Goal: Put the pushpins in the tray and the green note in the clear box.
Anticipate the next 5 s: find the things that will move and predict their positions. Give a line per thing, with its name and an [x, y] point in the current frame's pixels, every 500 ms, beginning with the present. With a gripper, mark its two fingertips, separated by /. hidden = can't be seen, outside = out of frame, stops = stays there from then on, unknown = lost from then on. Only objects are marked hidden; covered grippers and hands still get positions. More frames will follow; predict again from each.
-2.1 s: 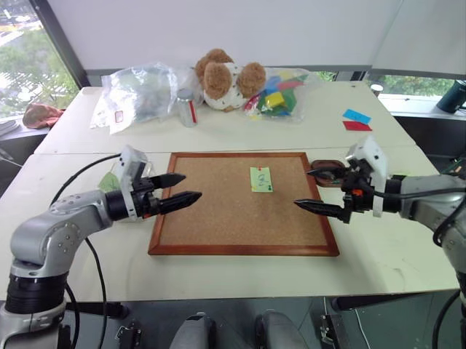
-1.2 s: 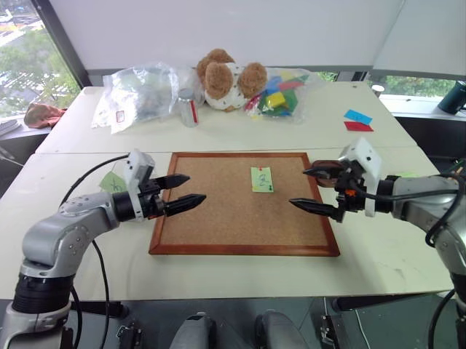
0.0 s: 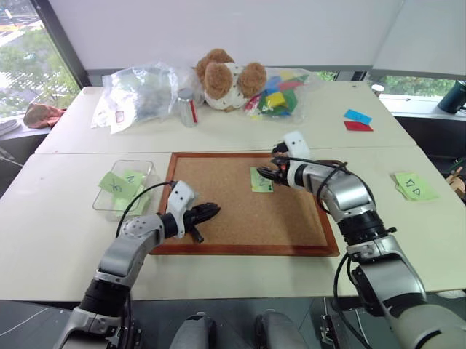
red pushpin: [260, 169] [259, 163] [259, 157] [276, 149] [330, 157] [322, 170] [320, 173] hidden hidden [320, 173] hidden
green pushpin: [270, 187] [269, 187] [268, 187] [267, 187] [267, 187] [267, 187] [267, 187] hidden hidden [266, 187] [272, 171]
right gripper: [256, 169]/[271, 161] [258, 163]/[265, 159] [257, 155]/[261, 153] [274, 147]/[276, 146] [329, 156]/[331, 154] [319, 168]/[325, 165] [298, 169]/[319, 162] [245, 187]/[258, 173] [253, 187]/[261, 178] [261, 187]/[264, 184] [270, 171]/[272, 168]

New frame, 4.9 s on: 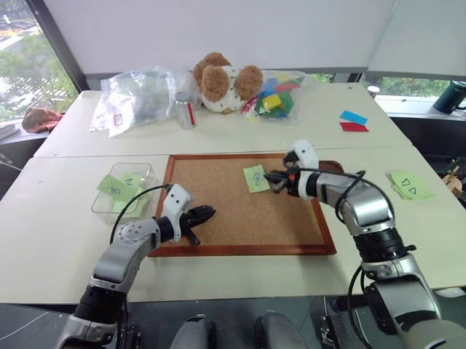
green pushpin: [266, 177] [303, 163] [333, 167] hidden hidden [338, 180] [338, 180] [338, 180] hidden hidden hidden
yellow pushpin: [251, 188] [251, 188] [251, 188] [251, 188] [251, 188] [251, 188] [251, 188] [253, 186] [249, 184] [245, 182] [241, 183]
green paper note: [257, 179] [257, 179] [257, 179] [257, 179] [257, 179] [257, 179] [257, 179] [257, 177] [252, 172] [247, 167] [241, 166]
left gripper: [216, 210]/[212, 207] [216, 211]/[213, 208] [216, 211]/[213, 208] [216, 211]/[213, 208] [216, 211]/[213, 208] [216, 211]/[213, 208] [216, 211]/[213, 208] [216, 211]/[213, 208] [232, 190]/[228, 188] [247, 170]/[243, 168] [258, 159]/[253, 159]
right gripper: [264, 176]/[266, 174] [301, 162]/[304, 160] [319, 166]/[324, 162] [290, 169]/[302, 159] [261, 172]/[280, 156] [244, 190]/[251, 182] [246, 192]/[253, 185] [250, 187]/[253, 185] [247, 185]/[249, 183] [243, 183]/[246, 181] [239, 185]/[241, 182]

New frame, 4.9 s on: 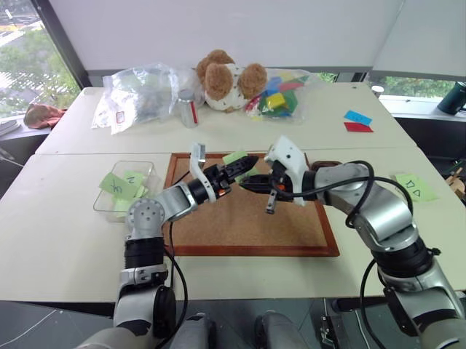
yellow pushpin: [241, 183] [240, 184] [243, 179] [249, 161] [301, 141] [325, 175] [323, 177] [323, 180] hidden hidden hidden
green paper note: [241, 166] [240, 166] [235, 169] [235, 172] [229, 169] [226, 169] [226, 169] [218, 158] [122, 140] [130, 174] [134, 180]
left gripper: [258, 158]/[253, 157] [255, 165]/[251, 164] [249, 164]/[246, 164] [246, 165]/[243, 165] [239, 161]/[236, 161] [237, 160]/[234, 160] [237, 161]/[234, 161] [228, 148]/[225, 148] [130, 132]/[127, 130] [128, 155]/[124, 154] [135, 151]/[106, 150]
right gripper: [239, 185]/[241, 182] [238, 185]/[240, 182] [240, 180]/[243, 177] [247, 162]/[249, 159] [299, 141]/[301, 139] [324, 176]/[327, 173] [317, 171]/[336, 167] [288, 163]/[305, 140] [250, 204]/[255, 169] stops

